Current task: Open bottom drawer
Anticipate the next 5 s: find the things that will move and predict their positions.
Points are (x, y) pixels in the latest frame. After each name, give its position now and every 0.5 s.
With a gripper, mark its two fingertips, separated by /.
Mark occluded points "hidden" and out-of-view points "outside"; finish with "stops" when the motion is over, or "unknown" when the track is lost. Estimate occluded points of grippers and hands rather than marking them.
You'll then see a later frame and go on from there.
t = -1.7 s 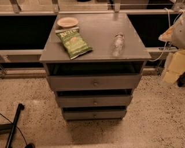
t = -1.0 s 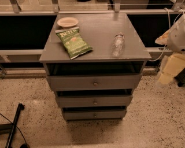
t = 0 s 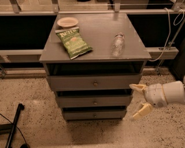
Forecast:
robot gripper with yellow fingers: (129, 86)/(131, 120) (129, 89)/(129, 124) (126, 95)/(125, 129) (123, 99)/(122, 133) (122, 100)/(122, 132) (122, 102)/(122, 131) (121, 106)/(120, 134) (120, 109)/(120, 136) (119, 109)/(120, 135) (118, 110)/(120, 135) (114, 112)/(118, 137)

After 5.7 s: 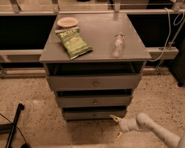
grey wooden drawer with knob: (95, 113) (95, 113) (95, 113) (95, 113) (95, 113) (95, 113) (95, 113) (95, 114) (95, 118) stops
robot gripper with yellow fingers: (110, 115)/(115, 140) (107, 111)/(111, 135) (106, 108)/(108, 132) (106, 107)/(108, 130) (106, 106)/(108, 129) (107, 106)/(107, 127) (106, 108)/(106, 121) (106, 110)/(106, 120) (107, 116)/(107, 124) (108, 111)/(110, 130) (108, 110)/(110, 132)

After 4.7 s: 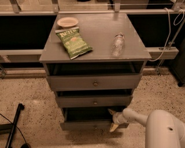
grey wooden drawer with knob: (95, 119) (95, 119) (95, 119) (95, 121) (95, 122) (96, 123) stops
robot gripper with yellow fingers: (108, 109)/(110, 132) (108, 110)/(110, 132) (108, 114)/(110, 133) (108, 119)/(109, 132) (108, 125)/(109, 132) (107, 122)/(113, 138) (106, 120)/(116, 143) (105, 119)/(116, 142) (104, 115)/(114, 139) (107, 119)/(112, 132) (110, 123)/(110, 124)

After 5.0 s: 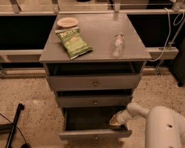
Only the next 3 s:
grey wooden drawer with knob: (96, 124) (96, 124) (96, 124) (96, 126) (96, 128) (96, 130) (96, 130)
robot gripper with yellow fingers: (110, 123)/(110, 124) (110, 125)/(111, 126) (111, 127)/(112, 128) (110, 131)/(111, 132) (108, 135)/(110, 136) (109, 138)/(111, 140) (112, 137)/(113, 138)

